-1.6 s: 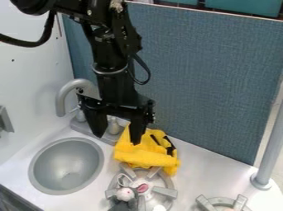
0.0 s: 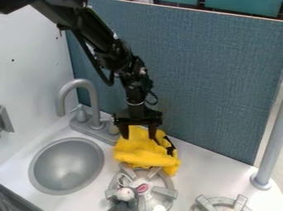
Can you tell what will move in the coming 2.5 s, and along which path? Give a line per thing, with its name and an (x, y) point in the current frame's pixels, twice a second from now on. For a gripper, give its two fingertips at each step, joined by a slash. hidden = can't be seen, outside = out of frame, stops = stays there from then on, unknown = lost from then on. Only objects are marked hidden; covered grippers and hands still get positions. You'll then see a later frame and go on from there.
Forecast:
yellow cloth: (146, 149) (147, 151) (149, 152) (163, 157) (217, 180) (227, 180)
black robot gripper: (126, 139)/(152, 139) (122, 149)/(147, 146) (124, 156)/(149, 152) (141, 160)/(166, 159) (202, 179)/(229, 187) (214, 163)/(245, 175)

